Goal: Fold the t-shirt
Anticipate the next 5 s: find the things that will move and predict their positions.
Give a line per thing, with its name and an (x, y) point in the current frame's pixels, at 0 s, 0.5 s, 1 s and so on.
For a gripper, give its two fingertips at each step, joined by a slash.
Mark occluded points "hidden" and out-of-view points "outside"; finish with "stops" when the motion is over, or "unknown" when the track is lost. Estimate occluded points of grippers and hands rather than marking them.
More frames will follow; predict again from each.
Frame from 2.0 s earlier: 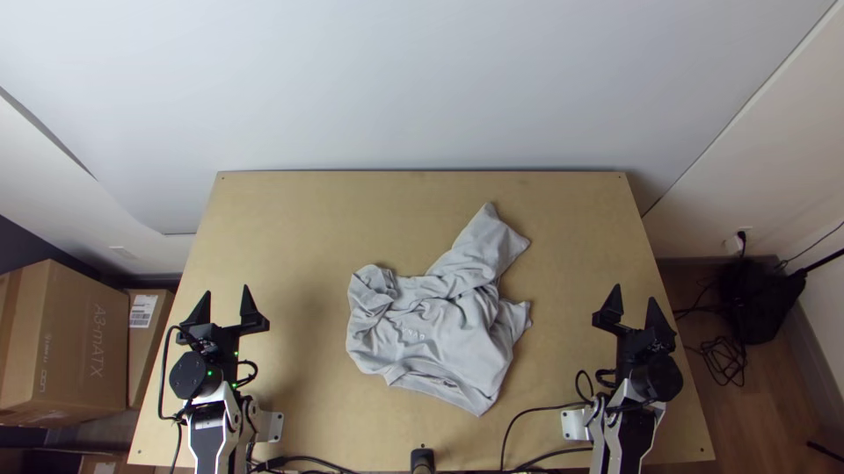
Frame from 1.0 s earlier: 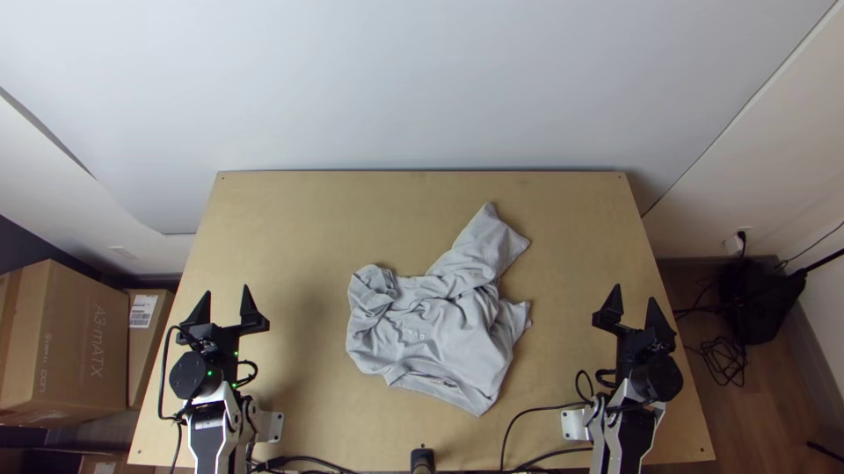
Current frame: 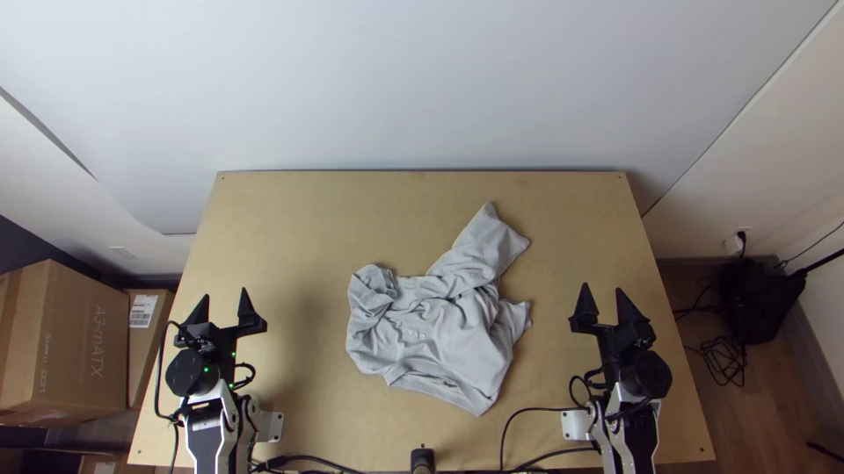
light grey t-shirt: (443, 320) (443, 320) (443, 320) (443, 320) (443, 320) (443, 320) (443, 320) (443, 320) (450, 318) (461, 313) (466, 313)
robot's left gripper: (209, 293)/(251, 288) (194, 249)/(240, 246) (191, 235)/(239, 231) (178, 240)/(226, 232) (175, 253)/(223, 243) (178, 254)/(225, 244) (174, 252)/(221, 241) (174, 252)/(221, 241) (208, 253)/(253, 251) (301, 235)/(339, 250) (382, 228)/(413, 249)
robot's right gripper: (583, 282)/(619, 288) (580, 228)/(618, 234) (501, 217)/(536, 221) (402, 294)/(434, 289) (365, 345)/(397, 336) (347, 349)/(378, 338) (334, 352)/(364, 336) (336, 348)/(367, 330) (369, 341)/(401, 322) (438, 333)/(469, 321) (459, 364)/(484, 341)

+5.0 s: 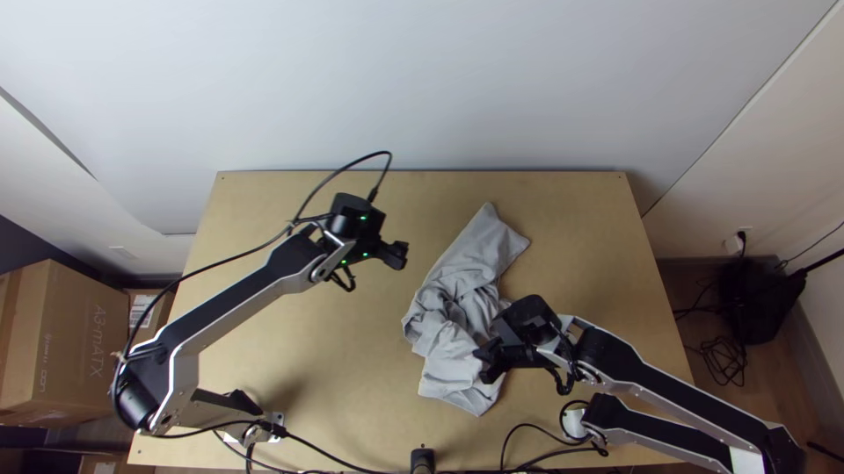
light grey t-shirt: (466, 313) (470, 313) (470, 313) (470, 313) (468, 310) (460, 292) (456, 249) (414, 190) (409, 276) (405, 287) (402, 298)
robot's left gripper: (382, 228)/(413, 249) (439, 228)/(467, 251) (481, 241)/(504, 270) (492, 253)/(511, 283) (488, 253)/(507, 282) (425, 182)/(456, 198) (333, 126)/(374, 132) (246, 88)/(246, 88) (328, 284)/(328, 284) (332, 363)/(355, 390) (324, 313)/(353, 328)
robot's right gripper: (459, 364)/(484, 341) (450, 396)/(470, 365) (437, 399)/(456, 367) (431, 400)/(450, 369) (428, 401)/(448, 370) (451, 336)/(477, 319) (500, 225)/(534, 214) (532, 160)/(571, 141) (503, 293)/(533, 274) (512, 287)/(543, 274) (513, 286)/(544, 275)

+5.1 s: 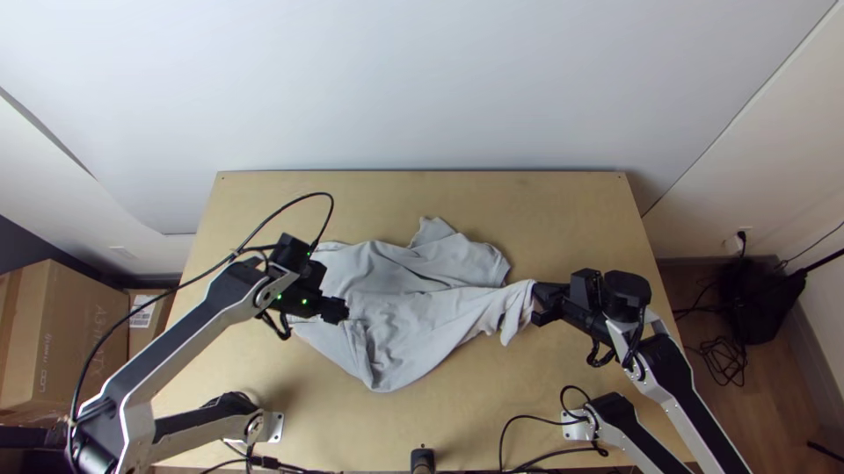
light grey t-shirt: (401, 300) (401, 300) (401, 300) (401, 300) (403, 294) (404, 263) (393, 207) (404, 129) (426, 192) (430, 332) (413, 351)
robot's left gripper: (324, 311)/(356, 321) (327, 320)/(362, 329) (337, 322)/(372, 332) (341, 324)/(375, 337) (331, 314)/(365, 323) (261, 223)/(301, 217) (178, 139)/(227, 124) (91, 69)/(151, 47) outside outside (217, 268)/(250, 258)
robot's right gripper: (513, 287)/(544, 276) (514, 288)/(545, 278) (514, 288)/(545, 278) (515, 287)/(546, 277) (525, 280)/(557, 274) (527, 245)/(559, 240) (523, 154)/(556, 143) (574, 26)/(622, 8) (739, 130)/(802, 79) (732, 243)/(781, 182) (537, 255)/(568, 241)

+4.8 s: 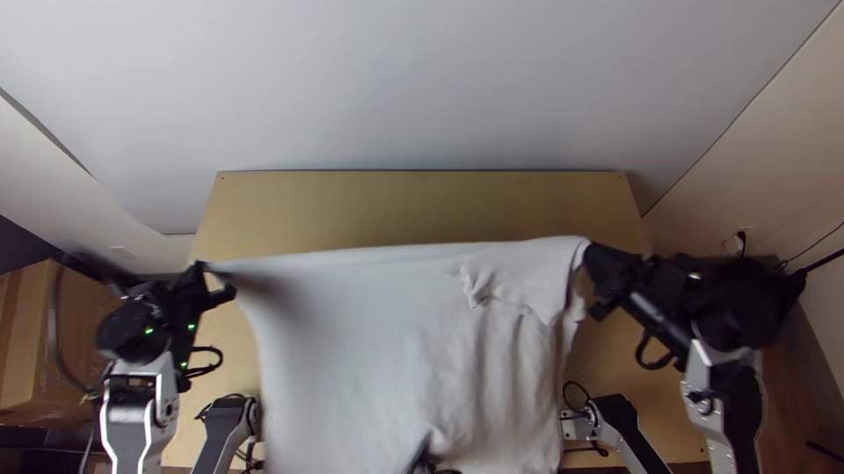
light grey t-shirt: (411, 361) (415, 336) (418, 312) (422, 287) stops
robot's left gripper: (178, 268)/(217, 256) (241, 255)/(271, 246) (265, 239)/(296, 230) (276, 207)/(305, 198) (273, 195)/(303, 186) (257, 176)/(287, 162) (272, 211)/(307, 204) (268, 223)/(304, 218) (268, 227)/(305, 223) stops
robot's right gripper: (563, 243)/(597, 224) (515, 239)/(543, 231) (500, 202)/(525, 201) (493, 174)/(518, 174) (497, 150)/(522, 156) (575, 162)/(596, 185) (576, 269)/(603, 289) (566, 308)/(595, 318) (548, 321)/(579, 326) (537, 323)/(568, 325) (533, 322)/(564, 324)

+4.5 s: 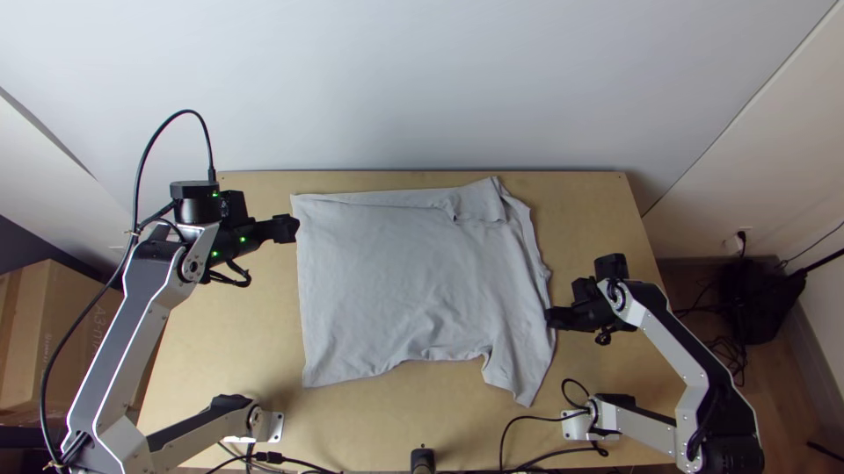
light grey t-shirt: (421, 286) (421, 286) (421, 286) (421, 286) (422, 285) (423, 285) (424, 282) (425, 255) (425, 216) (423, 166) (423, 133)
robot's left gripper: (266, 227)/(303, 223) (265, 230)/(303, 228) (273, 303)/(309, 316) (278, 366)/(307, 390) (293, 373)/(320, 396) (300, 376)/(326, 400) (297, 359)/(326, 379) (278, 306)/(311, 312) (218, 203)/(263, 205) (182, 123)/(231, 116) (87, 59)/(149, 43)
robot's right gripper: (537, 323)/(568, 325) (533, 322)/(564, 324) (534, 320)/(565, 321) (536, 321)/(568, 322) (535, 322)/(567, 322) (536, 318)/(568, 319) (546, 309)/(580, 311) (556, 269)/(591, 267) (576, 186)/(615, 184) (585, 73)/(631, 73) (636, 14)/(695, 12)

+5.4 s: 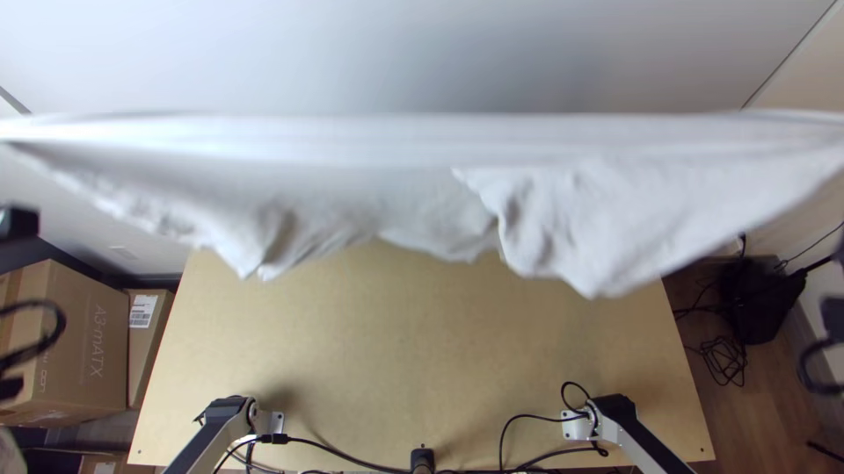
light grey t-shirt: (435, 187) (417, 346) (416, 339) (415, 331) (413, 315) (417, 286) (418, 284) (418, 287) (418, 294) (418, 300) (418, 302)
robot's left gripper: outside (42, 223)/(107, 213) (241, 259)/(277, 252) (264, 247)/(296, 240) (270, 213)/(301, 207) (278, 192)/(308, 185) (281, 193)/(311, 186) (278, 203)/(308, 195) (274, 224)/(304, 215) (280, 253)/(309, 244) (275, 266)/(305, 257)
robot's right gripper: outside (753, 196)/(798, 175) (542, 234)/(574, 233) (507, 209)/(536, 213) (517, 186)/(545, 193) (523, 168)/(550, 178) (521, 171)/(548, 182) (522, 175)/(550, 186) (524, 205)/(553, 217) (520, 241)/(549, 252) (539, 251)/(570, 263)

